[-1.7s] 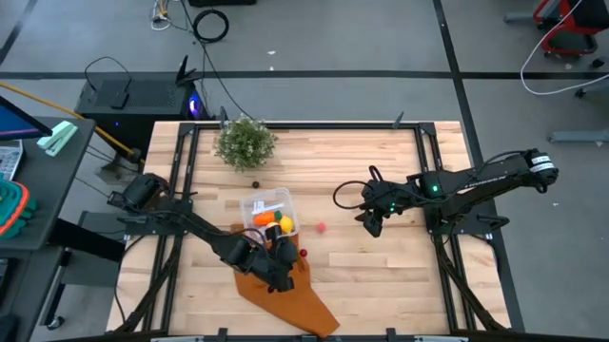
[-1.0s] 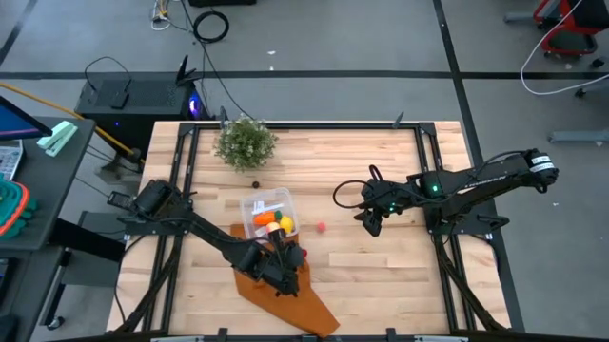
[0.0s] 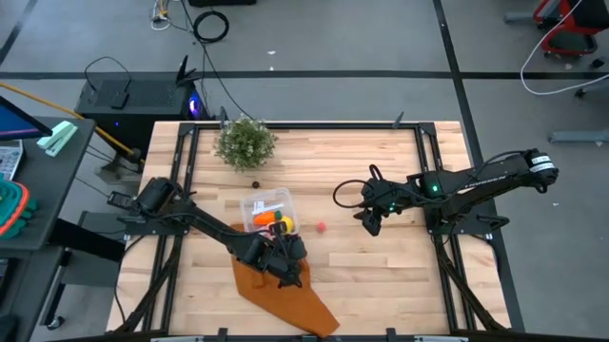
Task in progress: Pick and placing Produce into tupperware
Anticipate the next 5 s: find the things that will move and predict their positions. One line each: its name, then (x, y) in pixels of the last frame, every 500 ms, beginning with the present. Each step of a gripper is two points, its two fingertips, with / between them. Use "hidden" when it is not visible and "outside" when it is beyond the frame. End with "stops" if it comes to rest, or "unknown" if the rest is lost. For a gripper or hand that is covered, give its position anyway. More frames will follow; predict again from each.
robot's left gripper: (298, 245)/(301, 256) (295, 246)/(298, 257) (296, 246)/(299, 257) (299, 247)/(301, 257) (299, 249)/(301, 258) (299, 253)/(300, 258) (299, 255)/(299, 255) (302, 247)/(302, 247) (286, 217)/(286, 217) (265, 206)/(265, 206) (264, 219)/(264, 219)

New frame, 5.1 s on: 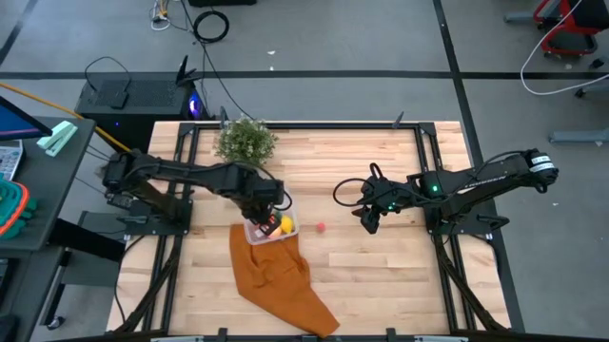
robot's left gripper: (263, 220)/(263, 220) (261, 230)/(261, 230) (263, 230)/(263, 230) (265, 231)/(265, 231) (264, 228)/(267, 232) (290, 214)/(293, 218) (320, 219)/(320, 220) (331, 218)/(331, 219) (328, 214)/(328, 220) (321, 213)/(323, 230) (321, 218)/(322, 234)
robot's right gripper: (352, 212)/(357, 204) (352, 212)/(356, 204) (352, 212)/(356, 204) (351, 212)/(355, 204) (351, 212)/(355, 204) (353, 212)/(357, 204) (374, 199)/(378, 192) stops

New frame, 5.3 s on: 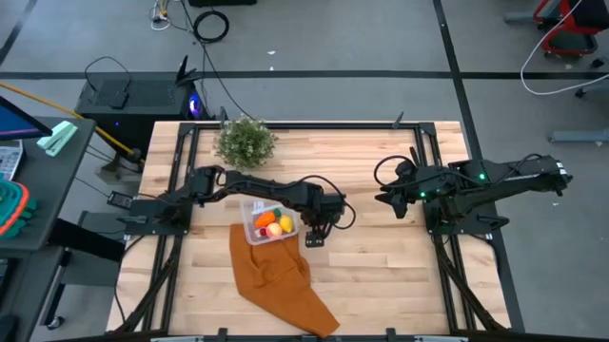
robot's left gripper: (320, 220)/(321, 236) (323, 220)/(324, 236) (323, 224)/(323, 233) (321, 226)/(321, 233) (327, 215)/(327, 222) (321, 203)/(321, 211) (307, 199)/(308, 207) (304, 189)/(305, 196) (283, 200)/(285, 206) (270, 207)/(272, 213) (257, 204)/(259, 209)

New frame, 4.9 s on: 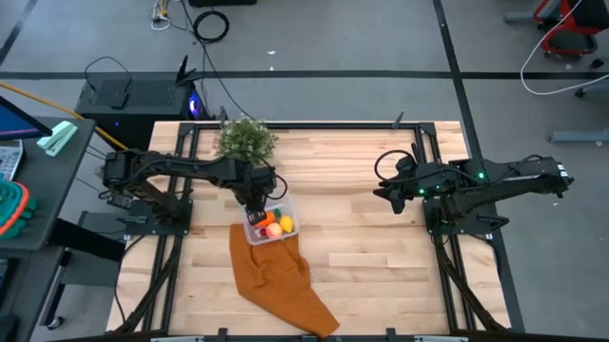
robot's left gripper: (258, 204)/(260, 209) (258, 205)/(261, 210) (257, 206)/(262, 214) (261, 195)/(267, 204) (237, 191)/(245, 195) (237, 192)/(245, 192) (248, 179)/(259, 177) (249, 183)/(265, 181) stops

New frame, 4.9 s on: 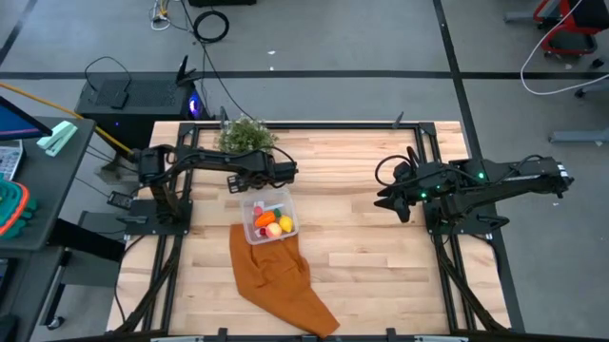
robot's left gripper: (249, 183)/(266, 178) (247, 192)/(264, 188) (249, 187)/(266, 183) (250, 182)/(266, 178) (252, 183)/(267, 179) (252, 186)/(267, 182) (254, 185)/(265, 183) (256, 185)/(263, 183) (261, 181)/(268, 180) (268, 171)/(275, 171) (278, 185)/(286, 186)

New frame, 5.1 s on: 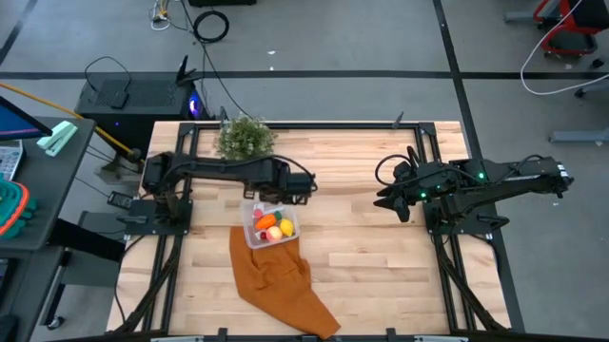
robot's left gripper: (277, 195)/(285, 195) (264, 205)/(272, 206) (263, 211)/(271, 211) (264, 207)/(271, 207) (268, 205)/(275, 204) (271, 206)/(278, 205) (274, 203)/(284, 202) (283, 190)/(292, 189) (348, 184)/(351, 190) (317, 182)/(317, 182) (273, 184)/(273, 185)

